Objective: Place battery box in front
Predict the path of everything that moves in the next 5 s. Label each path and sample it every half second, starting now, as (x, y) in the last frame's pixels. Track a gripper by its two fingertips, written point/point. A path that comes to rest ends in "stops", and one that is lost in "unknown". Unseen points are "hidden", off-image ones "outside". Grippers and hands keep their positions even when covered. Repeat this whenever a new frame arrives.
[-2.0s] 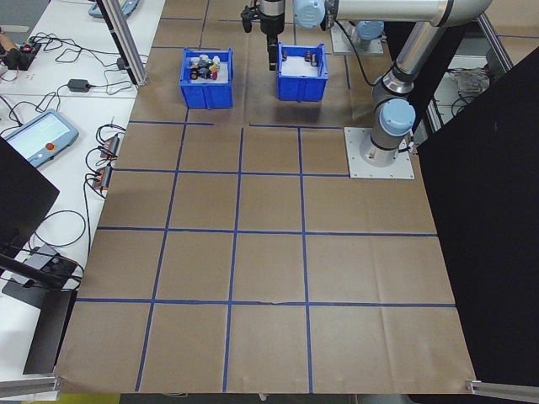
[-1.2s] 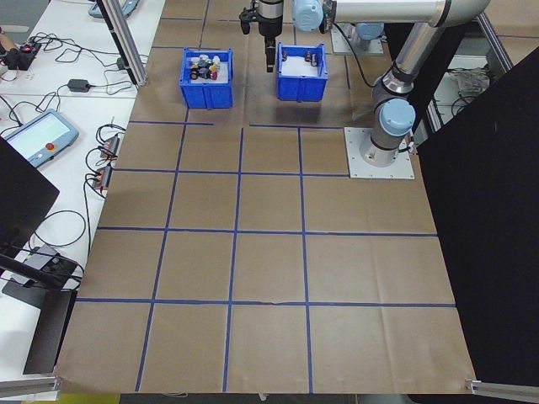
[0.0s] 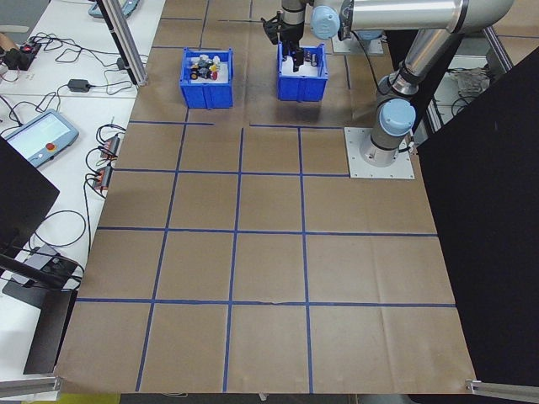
blue bin with batteries: (302, 73) (302, 73) (302, 73) (302, 73) (302, 73) (301, 74) (299, 74) (296, 74) (293, 72) (279, 75) (265, 80)
blue bin with colorful buttons: (206, 78) (206, 78) (206, 78) (206, 78) (206, 78) (206, 78) (206, 78) (204, 75) (196, 60) (202, 39) (210, 18)
right gripper: (296, 71)/(293, 63) (308, 64)/(303, 59) (320, 58)/(314, 55) (324, 58)/(316, 56) (321, 63)/(312, 61) (319, 65)/(311, 63) (317, 64)/(312, 63) (315, 63)/(312, 62) (313, 59)/(309, 59) (299, 64)/(296, 63) (284, 69)/(281, 68)
left gripper: outside outside (216, 20)/(238, 24) (216, 31)/(239, 35) (216, 51)/(240, 54) (218, 61)/(238, 63) (221, 66)/(234, 67) (222, 66)/(230, 67) (217, 51)/(222, 52) outside outside

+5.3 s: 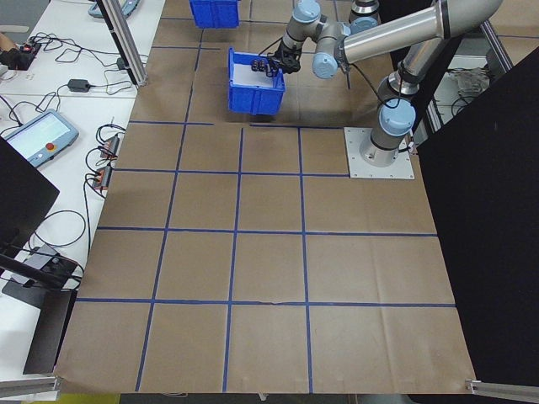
blue bin with batteries: (256, 82) (240, 78) (223, 73) (212, 70) (213, 74) stops
blue bin with colorful buttons: (215, 5) (227, 5) (239, 4) (250, 4) (257, 4) (264, 8) (271, 19) (278, 30) (282, 40) (284, 51) (285, 58)
right gripper: (275, 72)/(272, 71) (260, 68)/(257, 67) (244, 64)/(241, 63) (234, 62)/(230, 61) (234, 65)/(230, 63) (238, 65)/(234, 62) (246, 60)/(241, 56) (254, 56)/(249, 50) (257, 55)/(254, 48) (259, 57)/(259, 49) (262, 60)/(263, 52)
left gripper: outside outside outside outside outside outside outside (297, 24)/(302, 24) (299, 30)/(303, 30) (302, 39)/(306, 39) (302, 45)/(309, 45)

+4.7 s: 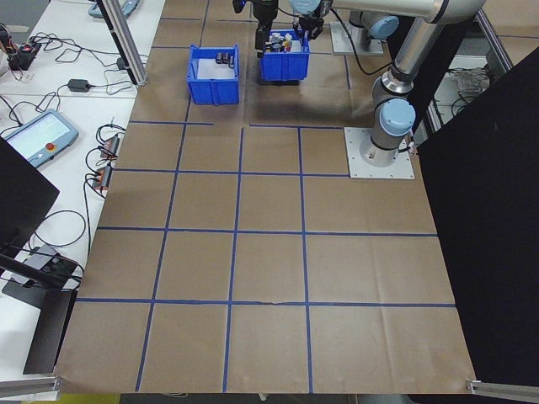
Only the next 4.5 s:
blue bin with colorful buttons: (285, 56) (285, 60) (286, 65) (287, 70) stops
right gripper: (260, 57)/(261, 50) (264, 62)/(266, 54) (269, 67)/(270, 59) (273, 72)/(275, 64) (272, 75)/(273, 67) stops
left gripper: (303, 44)/(307, 44) (301, 46)/(310, 47) (299, 49)/(312, 51) (296, 51)/(314, 54) (294, 36)/(314, 38) outside outside outside outside outside

